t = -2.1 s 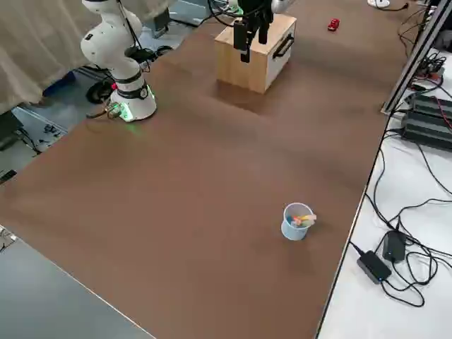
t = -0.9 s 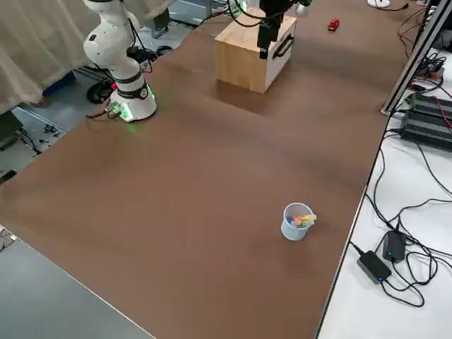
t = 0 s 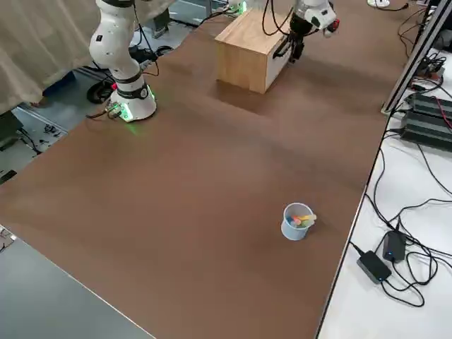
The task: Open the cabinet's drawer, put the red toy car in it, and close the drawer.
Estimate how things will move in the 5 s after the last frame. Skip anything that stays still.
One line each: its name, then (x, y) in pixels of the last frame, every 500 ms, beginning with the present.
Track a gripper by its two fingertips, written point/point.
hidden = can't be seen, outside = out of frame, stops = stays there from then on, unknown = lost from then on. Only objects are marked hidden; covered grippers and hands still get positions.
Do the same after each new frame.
robot's left gripper: outside (297, 5)/(297, 5) (299, 13)/(300, 13) (296, 16)/(296, 16) stops
robot's right gripper: (291, 61)/(290, 42) (299, 65)/(296, 44) (303, 65)/(302, 43) (300, 68)/(295, 47) (291, 67)/(287, 47) (286, 63)/(283, 45) (285, 59)/(284, 49) (284, 57)/(283, 49) (284, 54)/(283, 50) (284, 54)/(283, 50) (287, 55)/(287, 50)

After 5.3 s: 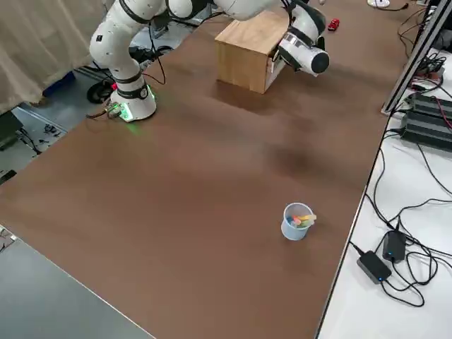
wooden drawer with black handle: (265, 40) (267, 41) (270, 43) (273, 44) (277, 45) (280, 47) (283, 48) stops
robot's right gripper: (290, 56)/(290, 51) (295, 57)/(294, 52) (297, 57)/(296, 52) (299, 57)/(298, 53) (302, 59)/(302, 54) (304, 59)/(303, 54) (307, 60)/(306, 55) (315, 63)/(315, 54) (318, 67)/(317, 47) (324, 76)/(323, 54) (323, 97)/(322, 74)

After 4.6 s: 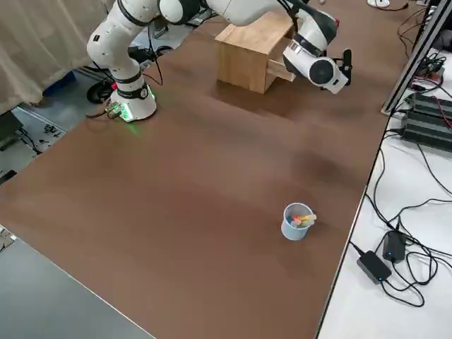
red toy car: (333, 25) (333, 25) (333, 25) (333, 25) (333, 25) (333, 25) (333, 25) (333, 25) (335, 23) (341, 16) (343, 5)
robot's left gripper: (295, 19)/(295, 18) (298, 17)/(298, 16) outside outside outside (350, 12)/(336, 8) (346, 19)/(332, 16) (341, 21)/(328, 17) (341, 23)/(330, 20) (345, 18)/(339, 17) (352, 1)/outside
robot's right gripper: (324, 81)/(324, 59) (322, 99)/(321, 76) (306, 116)/(309, 93) (299, 106)/(302, 83) (288, 107)/(295, 86) (284, 110)/(292, 90) (282, 109)/(292, 89) (280, 95)/(291, 76) (267, 85)/(279, 67) (259, 75)/(273, 59) (253, 63)/(267, 47)

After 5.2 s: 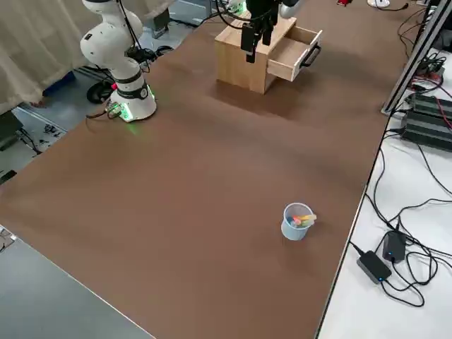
red toy car: (344, 1) (325, 8) (313, 18) (302, 30) (299, 37) (299, 44) (298, 49) (298, 49) hidden hidden hidden
robot's left gripper: outside (332, 6)/(324, 4) (311, 19)/(303, 17) (305, 31)/(297, 28) (304, 38)/(297, 34) (303, 44)/(296, 41) (310, 41)/(294, 34) (320, 14)/(303, 8) outside outside outside
robot's right gripper: (251, 62)/(266, 45) (251, 63)/(266, 47) (252, 63)/(266, 46) (252, 63)/(266, 46) (252, 63)/(266, 46) (252, 62)/(266, 46) (253, 62)/(267, 46) (257, 58)/(269, 42) (274, 58)/(282, 43) (289, 66)/(298, 52) (293, 66)/(301, 56)

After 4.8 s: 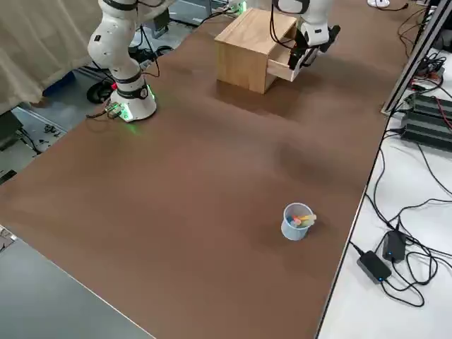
wooden drawer with black handle: (285, 49) (285, 49) (285, 49) (284, 49) (283, 48) (279, 46) (274, 44) (268, 42) (266, 41) (263, 40) (261, 39)
red toy car: hidden hidden (298, 49) (298, 49) (297, 49) (292, 47) (287, 45) (282, 43) hidden hidden hidden
robot's right gripper: (292, 68)/(302, 54) (298, 62)/(302, 56) (303, 64)/(304, 63) (303, 63)/(303, 63) (302, 63)/(302, 62) (299, 61)/(299, 61) (290, 58)/(290, 58) (284, 56)/(285, 56) (276, 55)/(277, 55) (274, 55)/(274, 55) (272, 59)/(275, 55)

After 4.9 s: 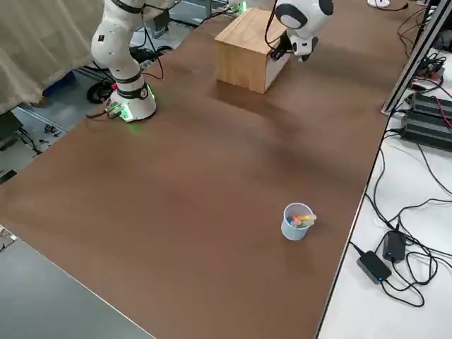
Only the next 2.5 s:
robot's right gripper: (272, 58)/(275, 54) (282, 67)/(290, 53) (296, 88)/(308, 74) (295, 103)/(309, 87) (285, 84)/(302, 67) (272, 71)/(290, 54)

